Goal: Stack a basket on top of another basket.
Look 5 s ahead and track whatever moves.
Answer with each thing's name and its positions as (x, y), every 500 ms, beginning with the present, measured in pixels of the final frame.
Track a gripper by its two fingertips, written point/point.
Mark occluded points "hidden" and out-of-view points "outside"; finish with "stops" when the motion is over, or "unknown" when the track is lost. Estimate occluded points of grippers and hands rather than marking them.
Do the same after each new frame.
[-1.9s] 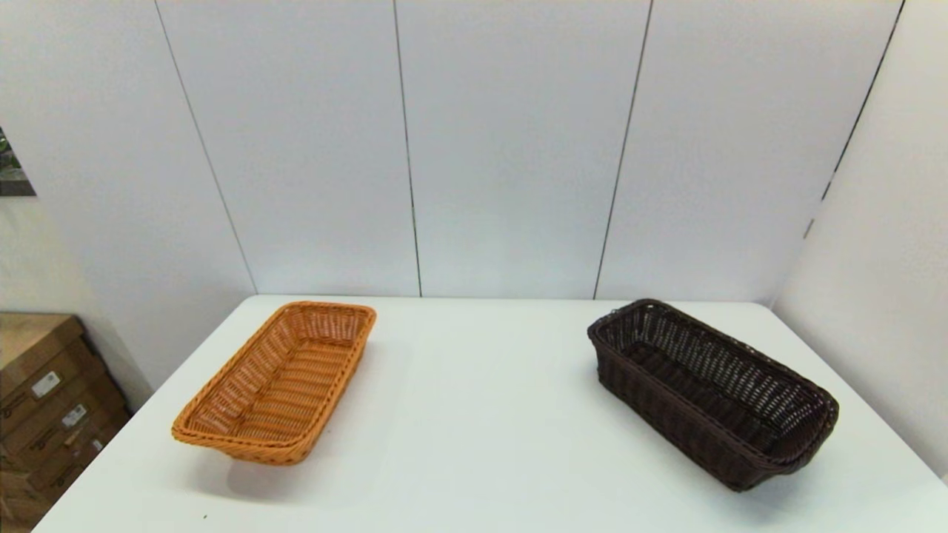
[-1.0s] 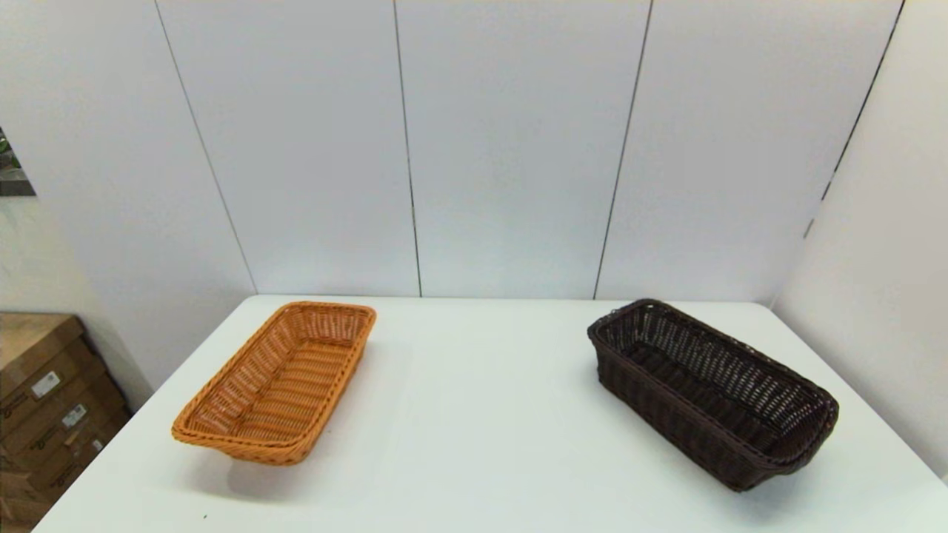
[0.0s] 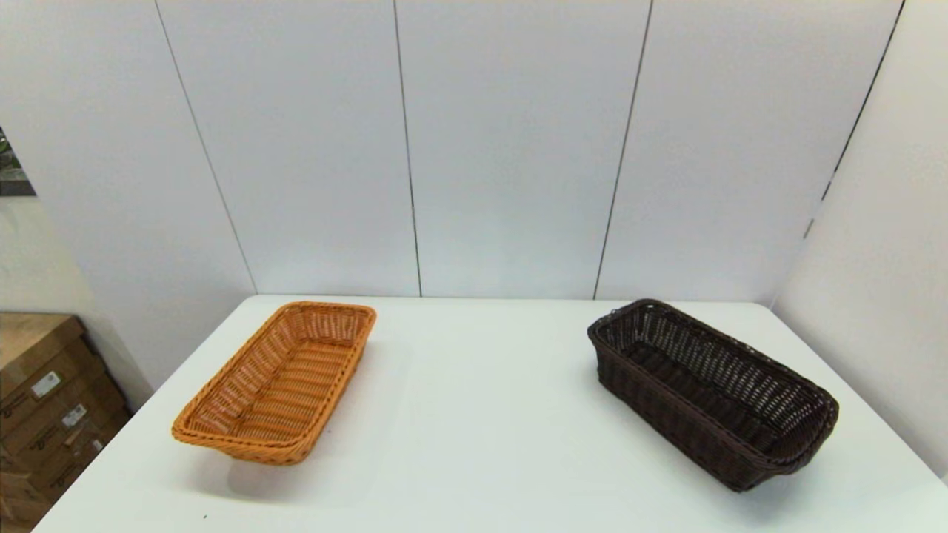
robot's left gripper: outside outside (56, 426)/(158, 416) (137, 408)/(220, 354) (131, 425)/(202, 354) (137, 463)/(209, 390) (151, 467)/(221, 397) (157, 469)/(226, 401) (161, 477)/(231, 410) (187, 465)/(249, 402) (212, 465)/(242, 433)

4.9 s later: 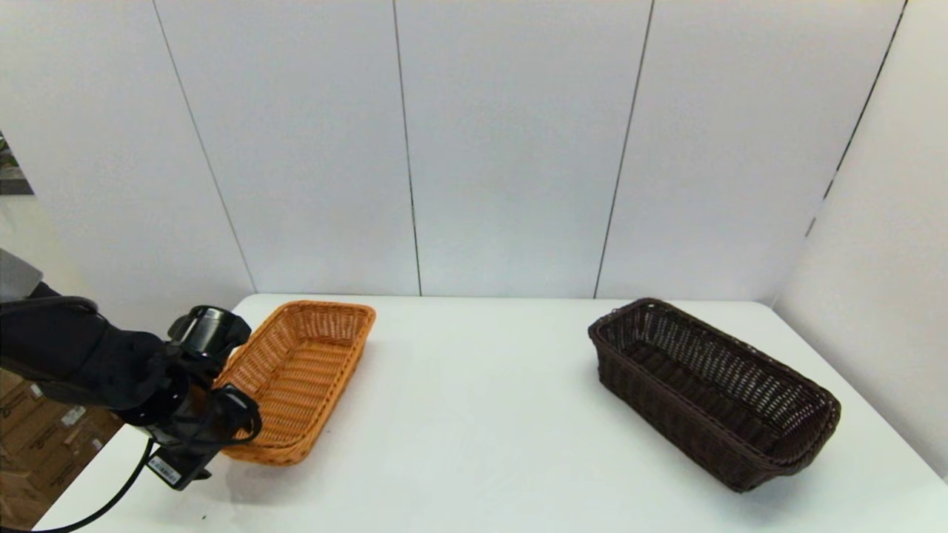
orange wicker basket: (281, 385) (300, 390) (301, 388) (309, 374) (339, 360) (368, 381) (397, 407) (424, 423) (448, 405) (454, 412) (464, 414)
robot's left gripper: (210, 465)/(243, 429) (224, 457)/(233, 449) (225, 450)/(232, 441) (227, 412)/(235, 404) (264, 388)/(271, 381) (294, 390)/(301, 385) (323, 405)/(329, 403) (347, 395)/(353, 394) (371, 386)/(377, 384) (374, 396)/(381, 394) (383, 395)/(390, 393)

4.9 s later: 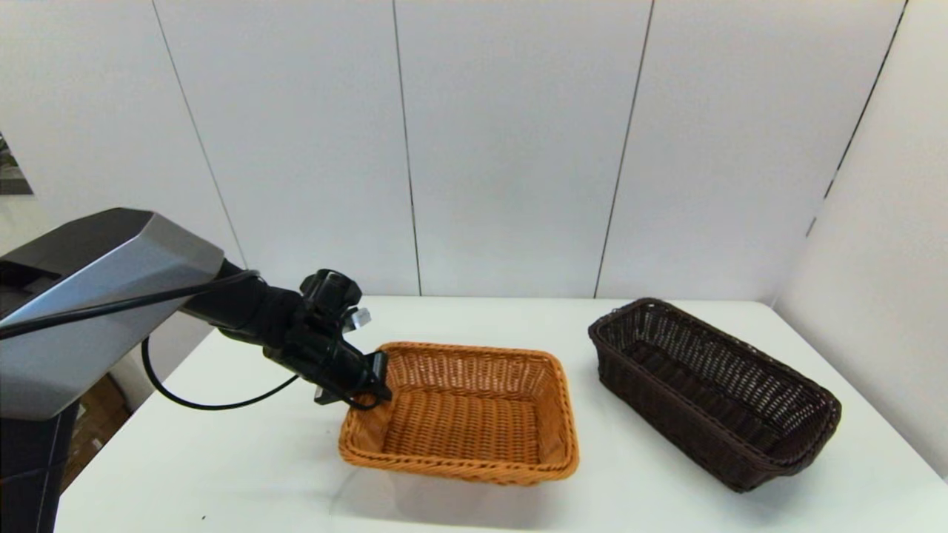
robot's left gripper: (382, 395)/(389, 393) (396, 392)/(403, 390) (395, 394)/(402, 392) (394, 396)/(403, 393) (379, 398)/(415, 388) (353, 354)/(400, 338) (282, 291)/(345, 282) (129, 361)/(218, 370) (22, 436)/(133, 448) outside/(83, 495) outside/(49, 527)

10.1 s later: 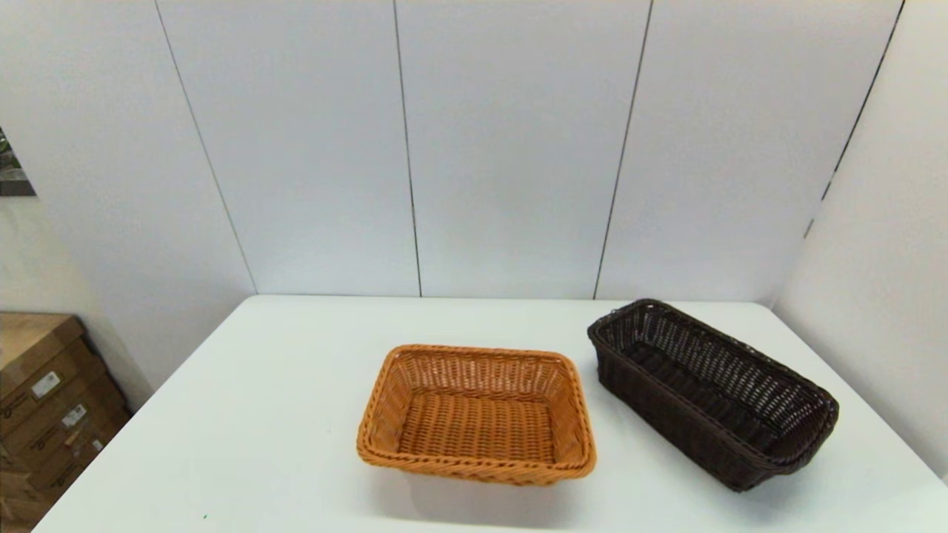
robot's right gripper: outside outside outside (854, 405)/(942, 390) (778, 374)/(862, 376) (753, 389)/(836, 399) (747, 419)/(829, 428) (746, 413)/(828, 421) (736, 403)/(816, 415) (744, 386)/(826, 401) (780, 385)/(872, 404)

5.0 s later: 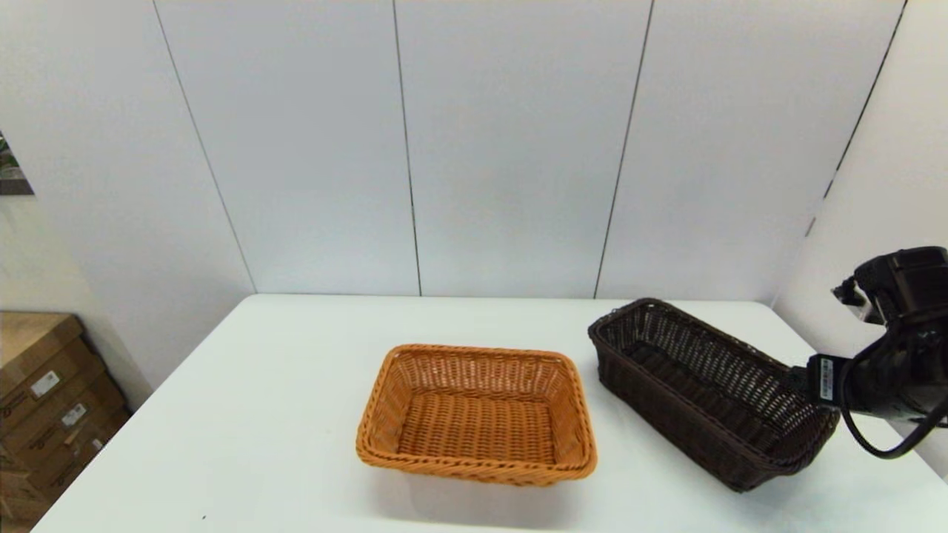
dark brown wicker basket: (709, 392) (709, 392) (709, 392) (709, 392) (709, 392) (709, 392) (709, 390) (700, 383) (683, 357) (655, 329) (621, 305)
robot's right gripper: (780, 385)/(872, 404) (794, 402)/(891, 438) (780, 412)/(872, 454) (762, 414)/(847, 461) (753, 434)/(836, 480) (764, 440)/(820, 472) (784, 445)/(799, 454) (769, 425)/(783, 435) (754, 386)/(766, 397) (745, 352)/(756, 365) (706, 334)/(716, 346)

